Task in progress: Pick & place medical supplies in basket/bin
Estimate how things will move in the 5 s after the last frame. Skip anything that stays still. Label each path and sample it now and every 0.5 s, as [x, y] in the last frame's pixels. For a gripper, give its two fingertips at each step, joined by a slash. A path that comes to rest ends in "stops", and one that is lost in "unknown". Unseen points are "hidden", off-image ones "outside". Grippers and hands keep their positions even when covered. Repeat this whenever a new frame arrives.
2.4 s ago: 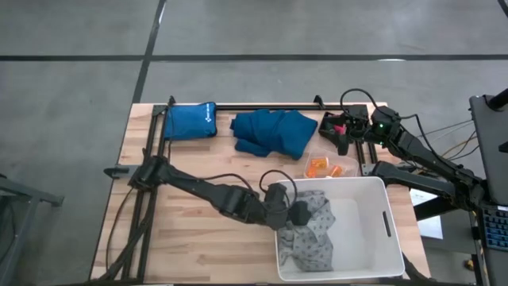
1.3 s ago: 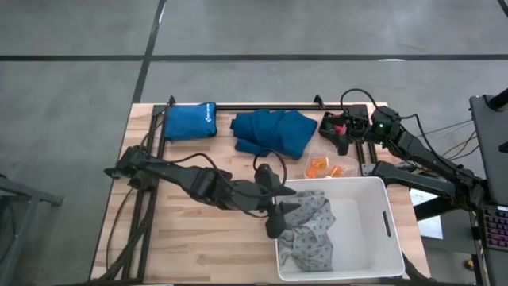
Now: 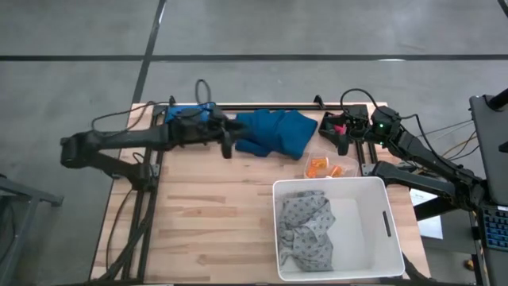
robot's left gripper: [249, 126]/[252, 132] [211, 126]/[213, 131] [195, 132]/[196, 138] [189, 137]/[189, 144] [197, 145]/[199, 151] stops
robot's right gripper: [319, 131]/[323, 120] [319, 131]/[323, 120] [319, 131]/[323, 120] [319, 131]/[323, 120] [319, 131]/[323, 120] [319, 131]/[323, 120] [319, 131]/[323, 120] [319, 131]/[323, 120] [316, 122]/[318, 111] [288, 114]/[291, 102] [274, 112]/[279, 103]

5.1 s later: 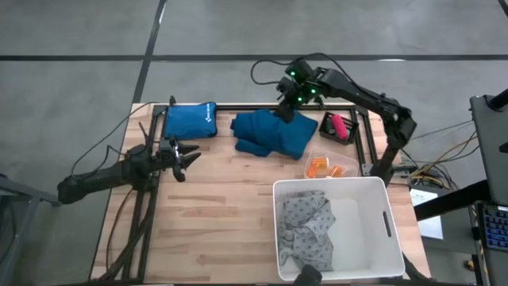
robot's right gripper: [274, 114]/[279, 106] [273, 116]/[280, 105] [270, 116]/[279, 104] [275, 126]/[287, 115] [281, 136]/[294, 121] [281, 151]/[290, 134] [279, 151]/[287, 134] [277, 146]/[285, 130] [281, 144]/[290, 129] stops

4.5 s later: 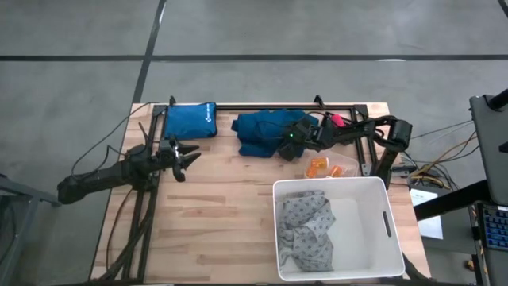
dark blue garment: [272, 133] [272, 133] [271, 133] [264, 133] [257, 127] [260, 120] [279, 115] [310, 134] [326, 156] [334, 174] [341, 190]
robot's right gripper: [282, 144]/[292, 129] [284, 141]/[290, 131] [286, 138]/[288, 135] [282, 134]/[283, 133] [279, 123]/[280, 121] [285, 113]/[286, 111] [307, 113]/[308, 111] [336, 124]/[336, 122] [367, 147]/[367, 146] [374, 168]/[373, 166] [372, 182]/[371, 181]

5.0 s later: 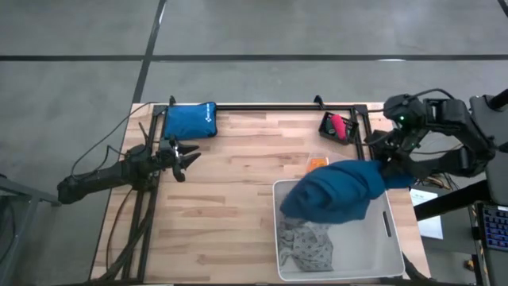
dark blue garment: [341, 190] [344, 197] [347, 204] [343, 211] [341, 215] [339, 219] [337, 221] stops
robot's right gripper: [372, 181]/[370, 180] [380, 191]/[379, 190] [376, 202]/[376, 201] [368, 211]/[369, 210] [366, 214]/[366, 211] [364, 215]/[365, 209] [362, 215]/[362, 206] [358, 205]/[354, 195] [331, 167]/[332, 152] [303, 139]/[308, 123] [295, 135]/[300, 123]

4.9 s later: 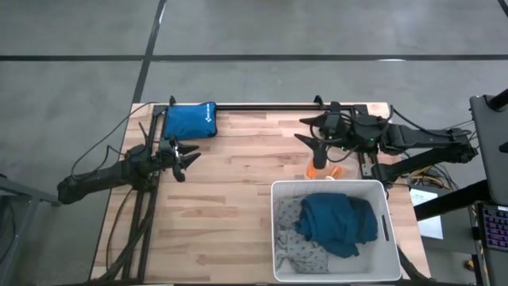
robot's right gripper: [296, 135]/[300, 122] [298, 129]/[299, 127] [317, 133]/[317, 133] [333, 131]/[333, 131] [337, 138]/[337, 138] [328, 146]/[328, 146] stops

